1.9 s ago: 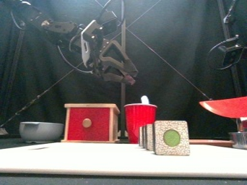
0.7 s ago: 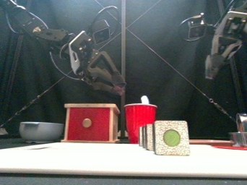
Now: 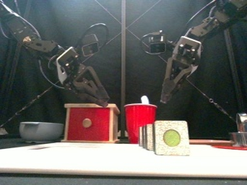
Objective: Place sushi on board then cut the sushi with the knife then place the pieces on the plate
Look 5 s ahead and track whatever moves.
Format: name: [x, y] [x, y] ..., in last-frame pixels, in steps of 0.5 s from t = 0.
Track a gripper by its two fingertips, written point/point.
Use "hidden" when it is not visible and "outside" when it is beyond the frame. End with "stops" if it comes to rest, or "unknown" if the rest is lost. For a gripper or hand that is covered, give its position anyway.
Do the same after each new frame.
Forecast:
sushi piece with red centre: [149, 136] [149, 136] [148, 136] [153, 127] [164, 105] hidden hidden hidden hidden hidden hidden
robot's left gripper: [101, 97]/[101, 89] [98, 100]/[99, 92] [98, 100]/[99, 93] [98, 101]/[99, 94] [98, 102]/[99, 96] [97, 105]/[98, 98] stops
robot's right gripper: [166, 83]/[164, 94] [153, 104]/[153, 112] [150, 121]/[150, 126] [148, 106]/[149, 111] [163, 97]/[167, 103] [170, 124]/[175, 126] [169, 126]/[177, 129] [170, 110]/[175, 115] [166, 93]/[164, 101] [155, 103]/[153, 111] [154, 116]/[153, 122]

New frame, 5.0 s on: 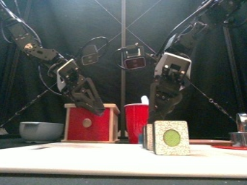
sushi piece with green centre: [154, 137] [165, 130] [176, 123] [187, 116] [190, 130] [192, 136] stops
robot's left gripper: [97, 106]/[98, 100] [97, 106]/[98, 100] [97, 106]/[98, 100] [96, 108]/[97, 103] [96, 110]/[97, 104] [96, 110]/[97, 104] [96, 110]/[97, 104] [96, 110]/[97, 104] [95, 111]/[96, 105] [94, 112]/[96, 107] [94, 114]/[96, 109]
robot's right gripper: [154, 116]/[153, 122] [154, 114]/[154, 118] [170, 92]/[172, 97] [183, 111]/[188, 114] [187, 128]/[193, 131] [178, 114]/[186, 118] [159, 81]/[164, 89] [170, 75]/[167, 87] [168, 81]/[164, 97] [165, 104]/[161, 116] [159, 114]/[156, 122]

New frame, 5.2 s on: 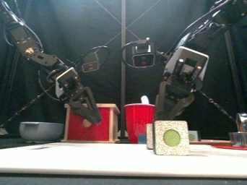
sushi piece with red centre: [159, 136] [177, 133] [195, 130] [202, 136] stops
sushi piece with green centre: [171, 138] [171, 138] [171, 138] [171, 138] [171, 138] [171, 138] [171, 138] [170, 137] [168, 136] [174, 109] [194, 112]
robot's right gripper: [159, 115]/[157, 122] [174, 94]/[176, 101] [192, 110]/[198, 113] [193, 126]/[202, 128] [180, 99]/[187, 105] [177, 64]/[173, 79] [172, 76]/[164, 93] [177, 98]/[166, 113] [173, 122]/[167, 128] [173, 98]/[173, 105] [194, 108]/[198, 111]

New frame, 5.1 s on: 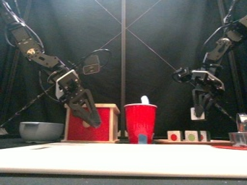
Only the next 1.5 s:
sushi piece with green centre: [198, 114] [207, 123] [211, 129] [214, 134]
robot's right gripper: [195, 109]/[200, 112] [205, 120]/[211, 121] [208, 130]/[218, 131] [202, 115]/[212, 118]

